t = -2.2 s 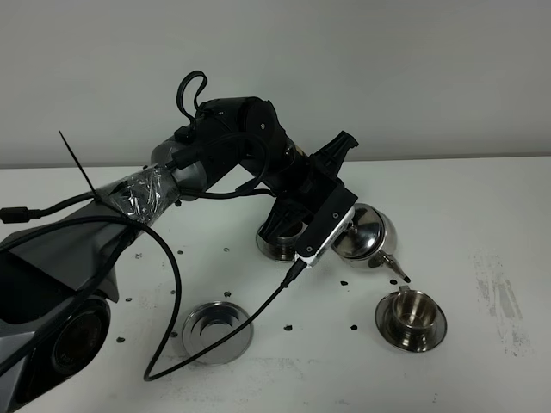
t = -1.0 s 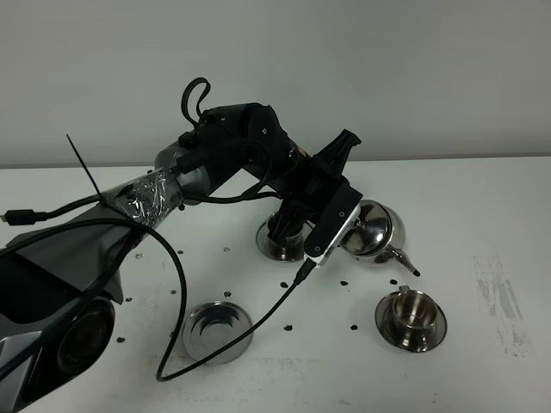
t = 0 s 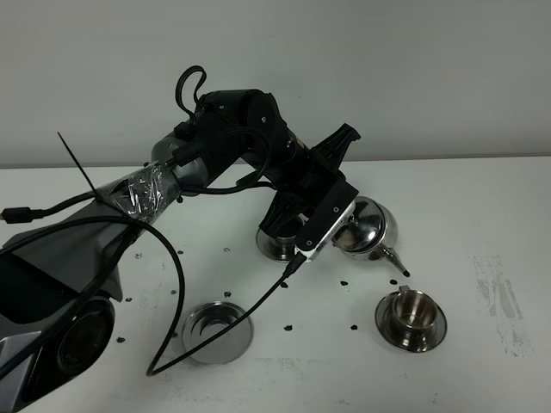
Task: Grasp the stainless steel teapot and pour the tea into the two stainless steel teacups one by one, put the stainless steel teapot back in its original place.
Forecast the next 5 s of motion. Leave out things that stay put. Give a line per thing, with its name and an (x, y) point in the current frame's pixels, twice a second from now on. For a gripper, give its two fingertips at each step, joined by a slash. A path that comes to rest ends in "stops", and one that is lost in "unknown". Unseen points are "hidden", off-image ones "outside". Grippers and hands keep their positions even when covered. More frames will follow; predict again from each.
stainless steel teapot: (366, 228) (366, 229) (370, 229) (374, 230) (379, 231) (380, 231) (380, 229) (386, 230) (388, 231) (382, 228) (381, 225)
black robot gripper: (343, 202)/(334, 211) (344, 202)/(335, 211) (349, 203)/(340, 211) (354, 203)/(345, 212) (359, 204)/(351, 212) (362, 203)/(353, 212) (363, 202)/(354, 210) (369, 201)/(361, 209) (371, 202)/(363, 209) (367, 199)/(358, 206) (367, 196)/(357, 203)

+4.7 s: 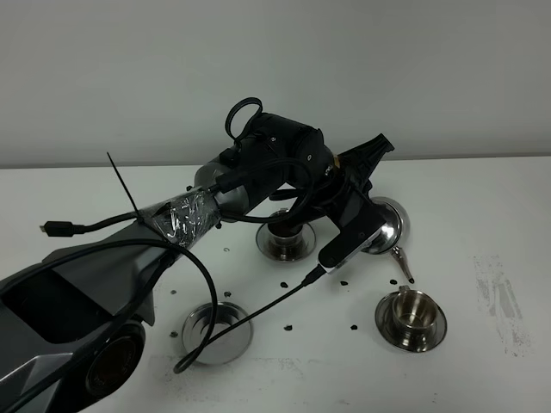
stainless steel teapot: (379, 225) (382, 225) (386, 225) (389, 224) (391, 222) (392, 220) (393, 219) (395, 217) (397, 217) stops
black robot gripper: (365, 196)/(356, 203) (368, 195)/(359, 202) (372, 195)/(362, 202) (375, 193)/(366, 200) (378, 192)/(368, 198) (379, 190)/(370, 197) (380, 188)/(370, 195) (381, 187)/(371, 194) (383, 187)/(374, 194) stops

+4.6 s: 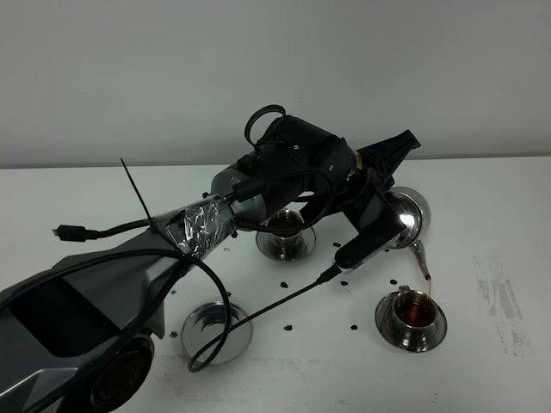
stainless steel teapot: (399, 218) (400, 218) (400, 218) (400, 218) (400, 218) (400, 218) (400, 218) (399, 221) (393, 222) (381, 223) (366, 228)
black robot gripper: (386, 188)/(376, 194) (386, 188)/(377, 194) (386, 188)/(377, 194) (387, 188)/(377, 194) (387, 188)/(377, 194) (387, 188)/(377, 194) (387, 188)/(377, 195) (384, 191)/(375, 199) (368, 198)/(362, 207) (342, 218)/(342, 228) (321, 237)/(327, 246)

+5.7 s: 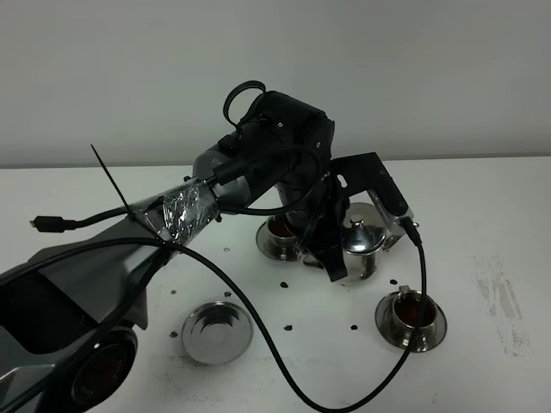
stainless steel teapot: (356, 244) (356, 256) (349, 246) (337, 206) (314, 190) (259, 237) (223, 279) (216, 300) (215, 299) (217, 303) (218, 309)
black robot gripper: (314, 256)/(321, 265) (312, 267)/(320, 276) (304, 258)/(311, 267) (293, 225)/(301, 234) (273, 214)/(282, 222) (218, 264)/(228, 272) (188, 310)/(199, 316) (189, 335)/(201, 339) (190, 335)/(202, 338) (191, 339)/(203, 342) (191, 345)/(203, 348)

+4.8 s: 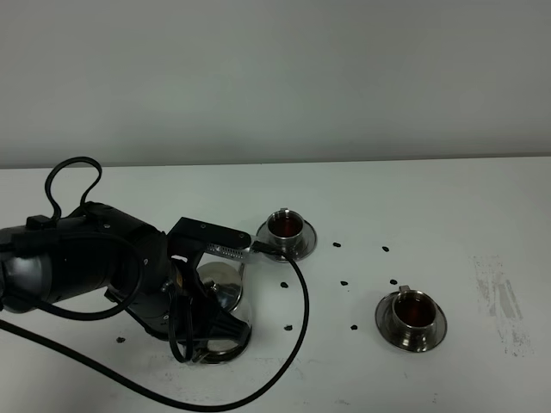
black robot gripper: (191, 344)/(203, 348) (190, 346)/(202, 349) (190, 346)/(202, 349) (186, 345)/(204, 350) (174, 343)/(212, 350) (168, 307)/(199, 306) outside outside outside outside outside

